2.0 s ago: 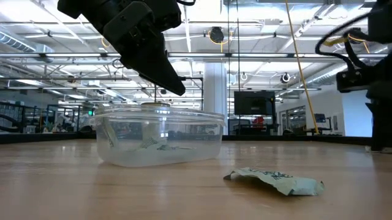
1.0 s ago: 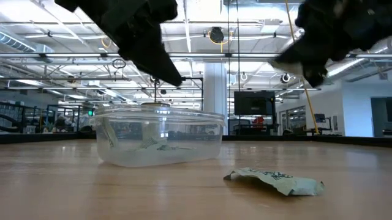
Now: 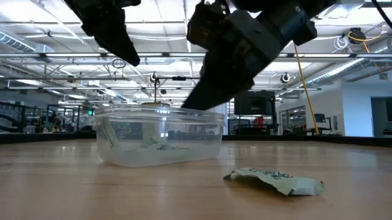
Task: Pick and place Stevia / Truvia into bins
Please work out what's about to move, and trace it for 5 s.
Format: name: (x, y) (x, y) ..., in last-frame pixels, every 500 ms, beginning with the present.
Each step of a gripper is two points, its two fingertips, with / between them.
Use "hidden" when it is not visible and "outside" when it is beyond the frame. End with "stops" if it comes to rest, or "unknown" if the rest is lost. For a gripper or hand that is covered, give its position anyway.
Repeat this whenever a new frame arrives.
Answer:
pale green sweetener packet: (189, 122) (180, 147) (181, 147) (181, 147) (182, 147) (182, 147) (182, 147) (182, 147) (182, 147) (181, 147) (178, 147)
pale green sweetener packet: hidden hidden hidden hidden hidden hidden hidden hidden (89, 80) (126, 104) (130, 140)
robot's left gripper: (138, 64)/(139, 62) (138, 64)/(138, 61) (49, 66)/(33, 54) outside outside outside outside outside (71, 62)/(71, 62) (141, 91)/(141, 91) (160, 120)/(154, 121)
robot's right gripper: (181, 115)/(181, 115) (186, 117)/(185, 119) (176, 106)/(175, 109) (176, 105)/(174, 107) (170, 98)/(168, 100) (170, 99)/(168, 100) (169, 99)/(167, 101) (169, 99)/(167, 101) (199, 52)/(196, 58) (256, 70)/(252, 78) (259, 80)/(256, 87)

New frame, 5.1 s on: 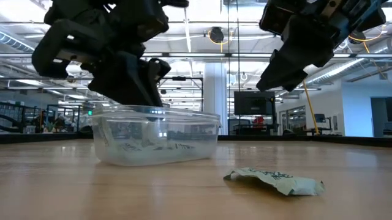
robot's left gripper: (163, 116)/(157, 117) (187, 87)/(183, 88) (184, 93)/(179, 94) (184, 93)/(180, 94) (189, 88)/(185, 89) (209, 62)/(211, 63) stops
robot's right gripper: (262, 78)/(258, 85) (323, 85)/(320, 89) outside outside outside outside outside outside outside outside outside

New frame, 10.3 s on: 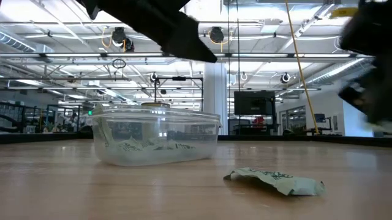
pale green sweetener packet: (379, 126) (214, 73) (176, 108) (163, 133) (158, 143) stops
pale green sweetener packet: (276, 182) (276, 182) (276, 182) (276, 182) (276, 182) (266, 178) (264, 174) (256, 161) (244, 172) (244, 172) (247, 172)
robot's left gripper: (212, 57)/(215, 58) (154, 52)/(154, 54) (123, 46)/(121, 42) (132, 43)/(131, 39) (121, 55)/(120, 52) (126, 52)/(125, 49) (126, 52)/(125, 49) (126, 53)/(125, 50) (124, 55)/(122, 52) stops
robot's right gripper: (370, 122)/(370, 122) (208, 63)/(208, 63) (166, 98)/(166, 98) (166, 76)/(164, 76) (298, 19)/(264, 42) (250, 169)/(229, 159) (256, 176)/(244, 171) (226, 112)/(223, 113) (242, 102)/(235, 105) (227, 146)/(215, 142) (241, 170)/(232, 168)

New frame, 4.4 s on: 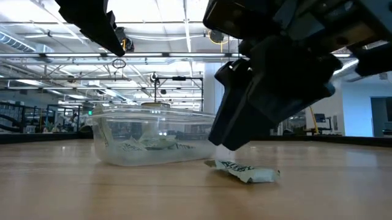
pale green sweetener packet: (244, 172) (247, 172) (229, 130) (199, 75) (176, 111) (175, 141) stops
robot's left gripper: (124, 55)/(122, 52) (124, 55)/(122, 52) (124, 55)/(122, 52) (124, 55)/(122, 52) (125, 53)/(124, 50) (115, 56)/(113, 54) (74, 32)/(73, 30) (67, 33)/(61, 27) (68, 32)/(62, 26) (73, 33)/(67, 27) (70, 34)/(63, 29)
robot's right gripper: (227, 145)/(215, 141) (246, 171)/(236, 167) (234, 169)/(232, 168) (198, 69)/(198, 69) (178, 95)/(178, 95) (190, 61)/(188, 65) outside/(265, 4) (310, 29)/(301, 39) (321, 29)/(312, 38) (320, 36)/(311, 41) (320, 37)/(310, 42)

